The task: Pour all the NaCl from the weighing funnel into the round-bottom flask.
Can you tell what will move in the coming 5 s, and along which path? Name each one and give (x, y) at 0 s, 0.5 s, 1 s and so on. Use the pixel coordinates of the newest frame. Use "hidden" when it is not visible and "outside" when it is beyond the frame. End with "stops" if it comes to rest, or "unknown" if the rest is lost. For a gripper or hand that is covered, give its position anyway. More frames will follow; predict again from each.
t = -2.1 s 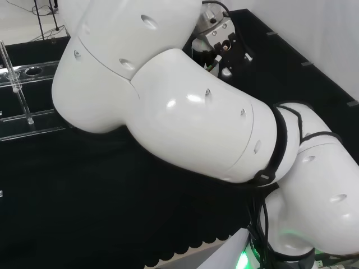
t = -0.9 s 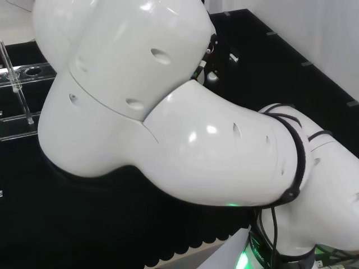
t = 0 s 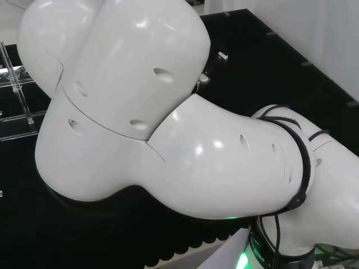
white weighing funnel: (194, 86) hidden hidden (191, 85) (189, 85) (188, 85) (187, 85) (188, 85) (186, 85) stops
robot's hand: (190, 88) (188, 87) (187, 87) (189, 86) (188, 84) (186, 84) stops

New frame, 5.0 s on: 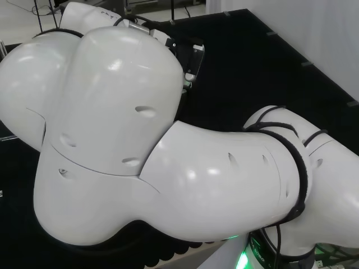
white weighing funnel: (185, 85) (184, 85) (182, 85) (181, 84) (180, 84) (179, 84) (177, 84) (176, 84) (175, 84) stops
robot's hand: (184, 83) (184, 82) (182, 82) (182, 81) (182, 80) (181, 81) (181, 79) stops

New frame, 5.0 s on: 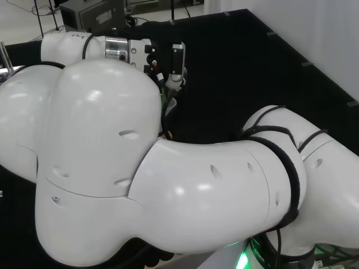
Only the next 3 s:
white weighing funnel: (173, 85) (174, 84) (175, 83) (177, 82) (180, 81) (183, 79) (188, 76)
robot's hand: (179, 77) (177, 78) (177, 77) (178, 77) (181, 77) (184, 78) (188, 79)

